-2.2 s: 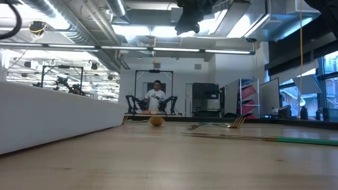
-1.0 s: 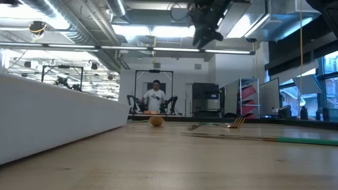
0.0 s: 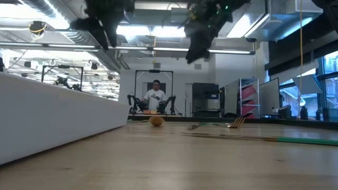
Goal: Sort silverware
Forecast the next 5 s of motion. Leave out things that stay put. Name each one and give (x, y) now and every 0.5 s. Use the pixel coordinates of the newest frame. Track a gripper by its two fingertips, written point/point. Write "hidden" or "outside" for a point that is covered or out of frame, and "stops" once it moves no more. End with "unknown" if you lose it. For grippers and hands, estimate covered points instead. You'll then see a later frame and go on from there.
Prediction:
green-handled gold fork: hidden hidden hidden hidden hidden hidden hidden hidden (87, 49) (55, 13) hidden
robot's left gripper: (108, 51)/(115, 49) (120, 79)/(125, 77) (113, 105)/(118, 104) (116, 114)/(120, 114) (118, 115)/(123, 115) (116, 121)/(120, 121) (117, 123)/(118, 123) (124, 108)/(124, 108) (104, 63)/(104, 63) (82, 27)/(82, 27) (56, 69)/(57, 69)
robot's right gripper: (186, 60)/(188, 64) (198, 28)/(198, 33) (200, 22)/(201, 29) (201, 24)/(203, 31) (200, 15)/(201, 22) (200, 13)/(201, 20) (200, 13)/(200, 20) (200, 13)/(200, 21) (201, 29)/(202, 32) (193, 36)/(195, 39) (187, 51)/(188, 54)

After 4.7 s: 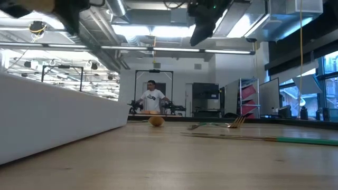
robot's left gripper: (78, 36)/(79, 36) (43, 87)/(43, 87) (46, 101)/(47, 100) (40, 108)/(43, 108) (24, 108)/(37, 108) (63, 59)/(78, 54) (143, 65)/(151, 60) (156, 76)/(162, 72) stops
robot's right gripper: (191, 44)/(192, 47) (187, 51)/(187, 54) (187, 51)/(188, 54) (188, 51)/(189, 54) (188, 51)/(189, 54) (190, 47)/(190, 50) (204, 30)/(204, 34) (222, 39)/(223, 44) (255, 41)/(252, 51) outside outside

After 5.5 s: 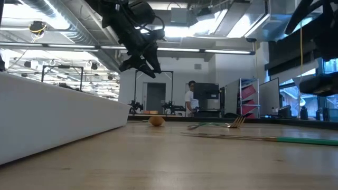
green-handled gold spoon: hidden hidden hidden (305, 81) (222, 53) (202, 43) (200, 40) (198, 39) (198, 39) (186, 40) (137, 52)
robot's left gripper: (155, 77)/(160, 73) (155, 77)/(160, 73) (156, 77)/(161, 73) (165, 48)/(167, 39) (166, 26)/(165, 15) (169, 34)/(169, 24) (176, 26)/(176, 16) (176, 20)/(175, 16) (176, 19)/(176, 19) (170, 19)/(170, 19) (117, 31)/(117, 31)
robot's right gripper: outside outside outside (318, 90)/(317, 90) (218, 56)/(218, 56) (198, 46)/(198, 45) (195, 43)/(195, 42) (193, 40)/(193, 40) (192, 41)/(192, 41) (184, 26)/(185, 26) outside

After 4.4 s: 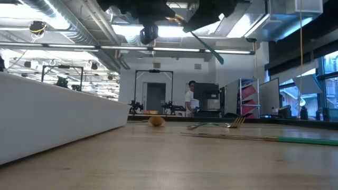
green-handled gold spoon: (196, 37) (147, 51) (99, 54) (51, 57) (23, 56) (7, 65) hidden hidden hidden hidden hidden
robot's left gripper: (175, 19)/(175, 19) (132, 31)/(132, 31) (71, 14)/(71, 14) (18, 38)/(18, 38) outside outside outside outside (102, 3)/outside (106, 5)/outside (103, 1)/outside
robot's right gripper: (184, 32)/(185, 31) (195, 0)/(195, 0) (224, 12)/(223, 14) (234, 10)/(232, 14) (235, 9)/(232, 14) (234, 9)/(231, 13) (235, 8)/(232, 12) (249, 10)/(246, 14) (252, 6)/(249, 12) (176, 43)/(177, 45) (170, 103)/(169, 101)

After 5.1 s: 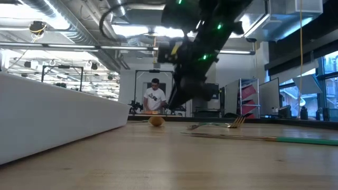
green-handled gold spoon: (156, 121) (156, 121) (155, 121) (155, 121) (155, 121) (157, 121) (170, 121) stops
robot's left gripper: (104, 0)/outside (104, 2)/outside (104, 2)/outside (102, 4)/outside (101, 5)/outside (100, 5)/outside (100, 5)/outside (97, 14)/(95, 8) (96, 17)/(93, 11) stops
robot's right gripper: (171, 110)/(170, 106) (163, 117)/(163, 114) (162, 117)/(161, 113) (158, 115)/(157, 111) (158, 123)/(158, 119) (160, 126)/(159, 122) (158, 127)/(158, 127) (157, 124)/(157, 124) (148, 117)/(149, 114) (141, 113)/(144, 108) (143, 124)/(147, 118)

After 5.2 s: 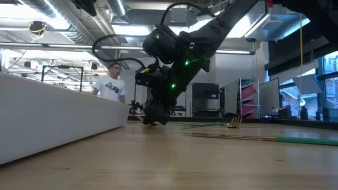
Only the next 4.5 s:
green-handled gold spoon: (167, 122) (167, 122) (165, 118) (165, 104) (144, 50) (95, 21) (45, 30) (26, 70) hidden hidden
robot's left gripper: (96, 17)/(93, 11) (96, 17)/(93, 11) (96, 17)/(93, 11) (92, 10)/(89, 3) outside (81, 0)/outside (99, 12)/(103, 4) (108, 17)/(113, 9) stops
robot's right gripper: (145, 124)/(149, 117) (145, 133)/(148, 126) (144, 130)/(145, 130) (150, 108)/(150, 108) (109, 17)/(109, 17) outside outside outside outside outside

